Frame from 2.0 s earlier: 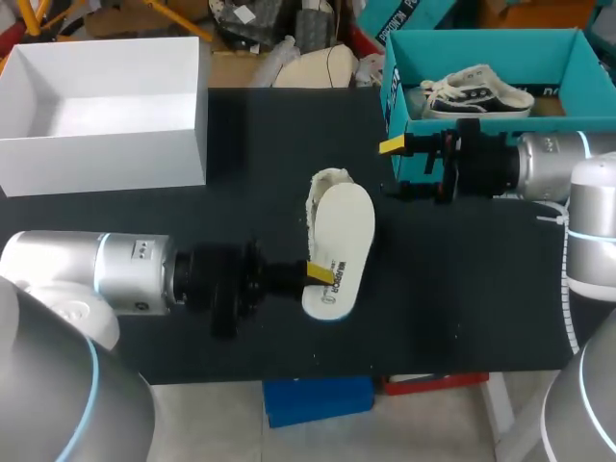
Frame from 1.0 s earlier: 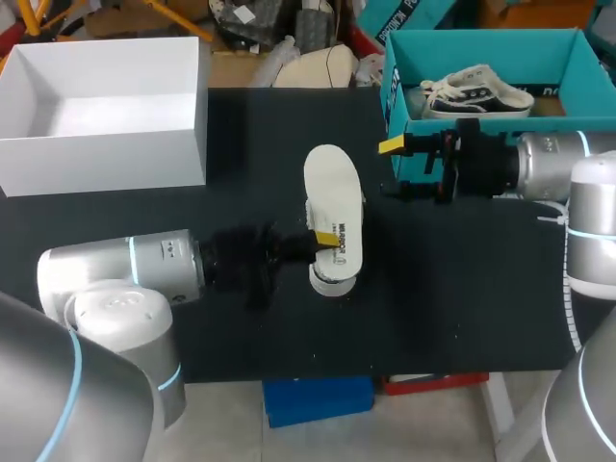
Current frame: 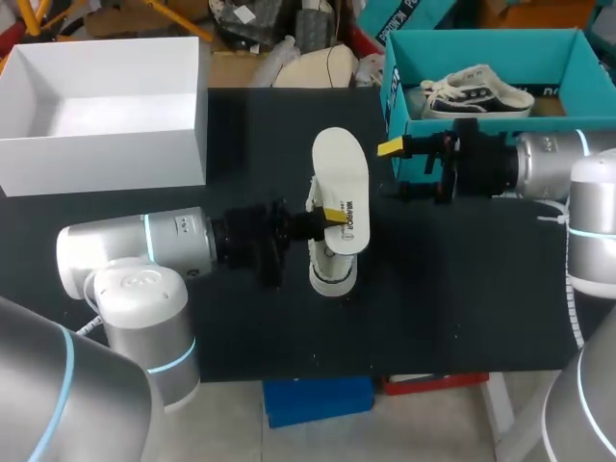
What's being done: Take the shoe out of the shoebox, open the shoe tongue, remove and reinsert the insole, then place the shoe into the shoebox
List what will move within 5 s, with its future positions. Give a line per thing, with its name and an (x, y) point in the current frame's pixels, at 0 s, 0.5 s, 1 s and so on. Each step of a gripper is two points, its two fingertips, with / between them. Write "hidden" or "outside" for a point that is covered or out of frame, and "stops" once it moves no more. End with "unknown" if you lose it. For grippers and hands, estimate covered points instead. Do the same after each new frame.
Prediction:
robot's left gripper: (346, 220)/(345, 222) (346, 220)/(345, 222) (346, 220)/(345, 222) (346, 220)/(345, 222) (346, 220)/(345, 222) (346, 220)/(345, 223) (328, 209)/(322, 220) (316, 218)/(287, 229) (304, 224)/(267, 221) (338, 208)/(294, 223) (348, 206)/(295, 224)
robot's right gripper: (378, 152)/(377, 187) (365, 163)/(364, 192) (352, 172)/(352, 184) (347, 174)/(347, 177) (341, 176)/(341, 180) (336, 180)/(336, 182) stops

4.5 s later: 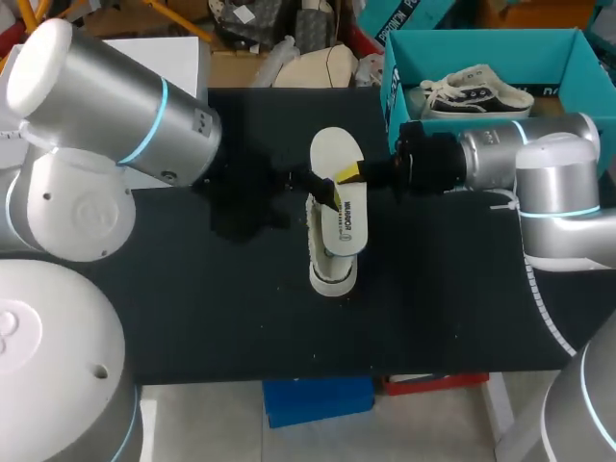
robot's left gripper: (338, 208)/(294, 223) (348, 206)/(295, 224) (358, 200)/(302, 215) (373, 202)/(316, 210) (379, 188)/(324, 194) (376, 156)/(322, 161) (374, 134)/(323, 139) (364, 125)/(313, 130) (362, 135)/(310, 141) (357, 169)/(301, 176) (359, 209)/(301, 216)

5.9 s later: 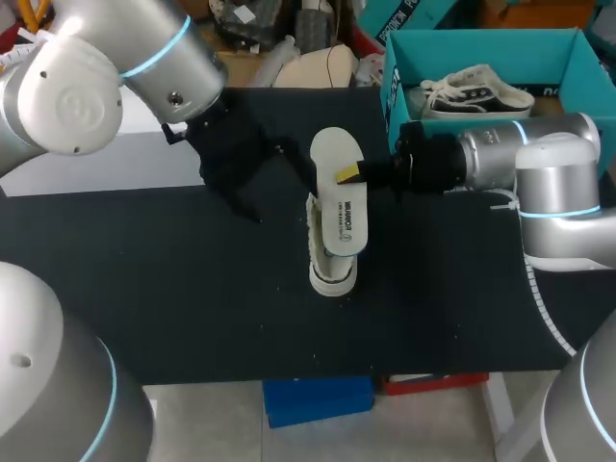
white insole: (340, 191) (340, 191) (340, 191) (340, 191) (340, 191) (340, 191) (340, 191) (340, 191) (337, 212) (314, 251) (303, 263)
robot's left gripper: (317, 195)/(268, 218) (301, 191)/(258, 219) (290, 194)/(261, 229) (281, 197)/(266, 234) (291, 205)/(291, 240) (325, 204)/(324, 217) (346, 194)/(344, 203) (351, 193)/(351, 196) (351, 211)/(350, 213) (322, 253)/(321, 256) (304, 265)/(302, 267)
robot's right gripper: (335, 180)/(335, 182) (335, 180)/(335, 182) (335, 180)/(335, 182) (335, 180)/(335, 182) (335, 180)/(335, 182) (335, 180)/(335, 182) (335, 180)/(335, 182) (335, 180)/(335, 182) (352, 184)/(356, 201) (380, 201)/(402, 219) (384, 206)/(414, 221)

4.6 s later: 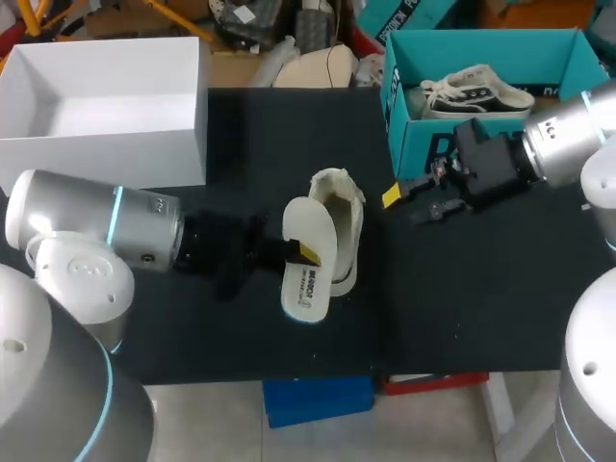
white insole: (309, 259) (302, 264) (297, 276) (299, 284) (308, 273) (317, 263) (322, 258) (327, 252) (332, 247) (333, 242) (334, 236)
robot's left gripper: (319, 260)/(318, 263) (304, 265)/(302, 268) (310, 283)/(308, 287) (306, 291)/(304, 294) (308, 282)/(305, 285) (324, 272)/(321, 274) (337, 264)/(334, 266) (337, 249)/(335, 251) (353, 242)/(332, 259) (332, 259)/(323, 267) (325, 257)/(323, 260)
robot's right gripper: (383, 203)/(408, 220) (384, 206)/(413, 221) (388, 225)/(424, 238) (413, 254)/(453, 267) (421, 260)/(461, 274) stops

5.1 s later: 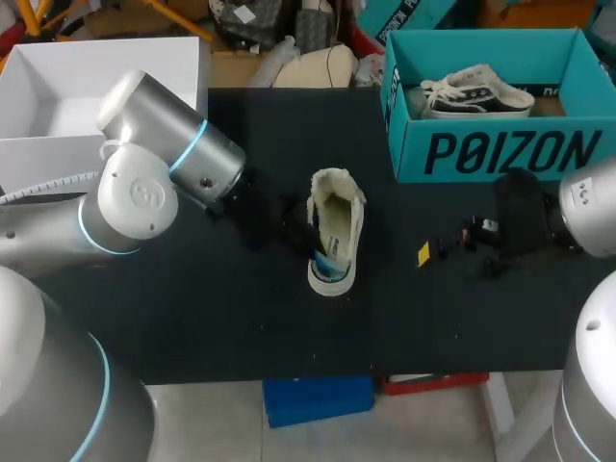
robot's left gripper: (327, 255)/(324, 257) (334, 245)/(332, 247) (343, 263)/(335, 266) (349, 238)/(325, 249) (327, 252)/(326, 252) (332, 271)/(332, 271) (344, 237)/(344, 237) (310, 162)/(310, 162) (336, 154)/(336, 154) (352, 178)/(352, 178) (360, 198)/(360, 198)

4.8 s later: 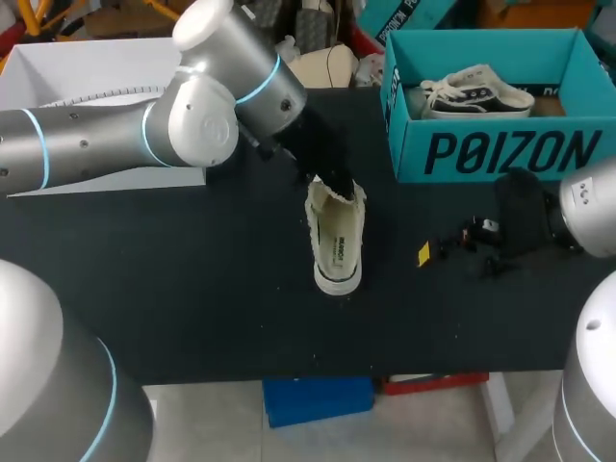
white insole: (338, 235) (338, 235) (338, 235) (338, 235) (338, 235) (338, 235) (338, 235) (338, 235) (338, 235) (336, 226) (345, 177)
black and white canvas sneaker: (338, 230) (338, 230) (338, 230) (338, 230) (338, 230) (338, 230) (338, 230) (338, 230) (338, 230) (337, 222) (345, 169)
robot's left gripper: (353, 191)/(353, 191) (366, 203)/(366, 203) (337, 166)/(337, 166) (330, 197)/(330, 197) (338, 201)/(338, 201) (317, 191)/(303, 196) (322, 212)/(308, 214) (319, 225)/(305, 226) (323, 236)/(309, 238) (317, 230)/(315, 230) (327, 177)/(325, 178)

